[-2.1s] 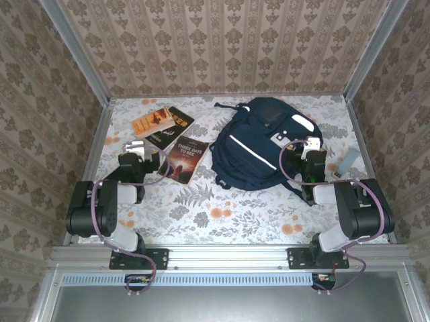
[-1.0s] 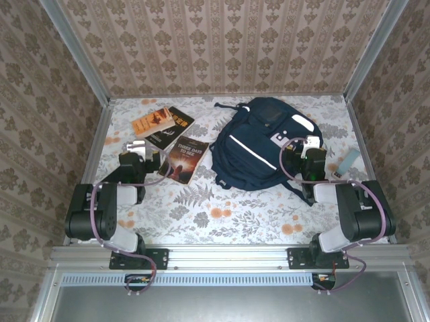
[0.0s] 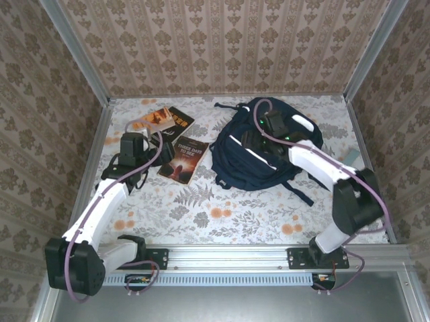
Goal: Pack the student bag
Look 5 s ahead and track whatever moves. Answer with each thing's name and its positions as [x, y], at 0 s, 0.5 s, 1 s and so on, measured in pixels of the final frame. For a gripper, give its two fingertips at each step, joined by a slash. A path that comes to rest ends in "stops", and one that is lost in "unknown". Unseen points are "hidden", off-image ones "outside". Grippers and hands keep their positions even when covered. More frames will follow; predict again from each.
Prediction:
navy blue backpack: [263, 144] [259, 148] [240, 167] [240, 170] [238, 168] [228, 160] stops
Three Days to See book: [183, 160] [180, 161] [168, 165] [166, 166] [163, 166] [155, 166] stops
black pencil case: [114, 178] [114, 178] [113, 179] [113, 179] [111, 181] [107, 187] stops
left gripper: [174, 153]/[169, 146] [183, 167]/[180, 158] [191, 171]/[188, 161] [215, 172]/[215, 163] [231, 171]/[230, 162] [226, 164]/[227, 156] [245, 182]/[251, 174] [253, 193]/[261, 185] [254, 194]/[261, 187] [253, 192]/[259, 186] [245, 179]/[250, 173]
right gripper: [242, 144]/[245, 136] [220, 138]/[222, 131] [212, 165]/[211, 157] [264, 157]/[266, 148] [267, 171]/[269, 162] [262, 163]/[265, 155] [285, 163]/[290, 153] [293, 169]/[299, 158] [292, 171]/[298, 160] [288, 173]/[293, 162] [274, 174]/[277, 163]

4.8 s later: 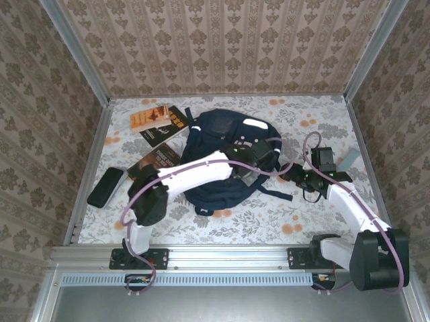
navy blue backpack: [228, 158] [226, 155] [224, 153] [223, 152] [222, 152] [222, 151] [225, 151] [231, 150] [234, 150] [236, 149] [237, 147]
left gripper: [251, 184]/[256, 179] [236, 170]/[241, 165] [231, 164]/[236, 160] [230, 163]/[234, 159] [228, 161]/[233, 157] [227, 159]/[231, 155] [227, 155]/[231, 150] [230, 148]/[232, 142] [237, 163]/[243, 156] [242, 169]/[249, 162] [242, 163]/[248, 157]
right gripper: [279, 176]/[283, 165] [267, 170]/[269, 160] [263, 173]/[265, 162] [259, 171]/[259, 159] [256, 173]/[255, 162] [253, 179]/[251, 168] [255, 180]/[254, 170] [264, 176]/[265, 166] [268, 174]/[270, 164] [271, 174]/[273, 163] [265, 179]/[266, 168]

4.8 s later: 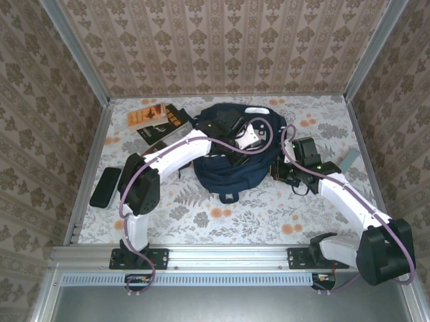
left gripper: [242, 165]/[247, 160] [243, 159]/[248, 154] [243, 155]/[248, 150] [241, 152]/[246, 147] [240, 151]/[244, 146] [236, 155]/[239, 147] [236, 168]/[237, 157] [244, 183]/[244, 172] [244, 184]/[243, 174] [246, 184]/[243, 176] [238, 183]/[237, 179]
right gripper: [271, 175]/[272, 164] [257, 184]/[257, 174] [248, 188]/[247, 178] [253, 181]/[250, 171] [265, 170]/[257, 158] [264, 172]/[252, 158] [260, 172]/[249, 161] [257, 173]/[246, 163] stops

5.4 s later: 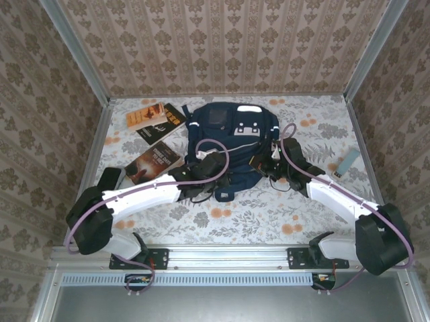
navy blue backpack: [232, 147] [235, 149] [235, 149] [235, 149] [235, 149] [237, 149] [242, 149] stops
left gripper: [230, 182]/[228, 178] [217, 180]/[217, 176] [217, 185]/[217, 176] [222, 192]/[222, 182] [218, 191]/[218, 183] [213, 190]/[214, 185] [216, 188]/[218, 181] [225, 190]/[227, 180] [226, 189]/[228, 180] [223, 187]/[225, 180] [221, 187]/[224, 180]
right gripper: [255, 168]/[250, 163] [257, 168]/[253, 164] [257, 168]/[254, 164] [257, 168]/[254, 164] [258, 169]/[255, 165] [263, 171]/[260, 167] [274, 168]/[271, 164] [276, 168]/[273, 164] [276, 168]/[273, 164] [275, 170]/[272, 166] [274, 177]/[263, 167]

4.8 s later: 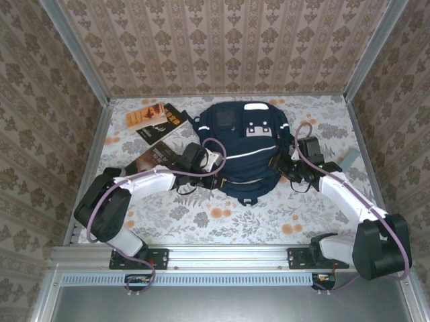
right gripper: [279, 172]/[269, 164] [267, 184]/[253, 170] [258, 178]/[242, 161] [252, 178]/[239, 161] [249, 178]/[239, 163] [246, 171]/[239, 161] [245, 167]/[240, 159] [245, 166]/[240, 160] [245, 167]/[240, 161] [247, 169]/[243, 162] [249, 169]/[244, 162]

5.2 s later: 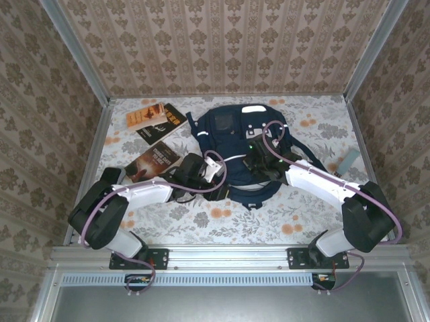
navy blue backpack: [243, 152] [243, 152] [244, 152] [247, 152] [247, 147] stops
Three Days to See book: [153, 164] [153, 164] [153, 164] [153, 164] [153, 164] [153, 164] [169, 173] [176, 177] [176, 177] [179, 176] [187, 172]
left gripper: [225, 199]/[229, 191] [228, 197]/[232, 191] [220, 193]/[224, 188] [207, 177]/[210, 172] [196, 152]/[195, 145] [172, 158]/[165, 150] [188, 165]/[170, 182] [171, 159]/[153, 180] [167, 171]/[151, 190] [170, 173]/[156, 192] [177, 175]/[165, 189]
right gripper: [249, 169]/[244, 162] [249, 169]/[244, 162] [251, 169]/[246, 162] [257, 168]/[252, 161] [255, 166]/[249, 159] [248, 159]/[239, 152] [242, 161]/[237, 155] [202, 178]/[201, 168] [184, 187]/[184, 176] [185, 188]/[185, 177] [195, 182]/[196, 171]

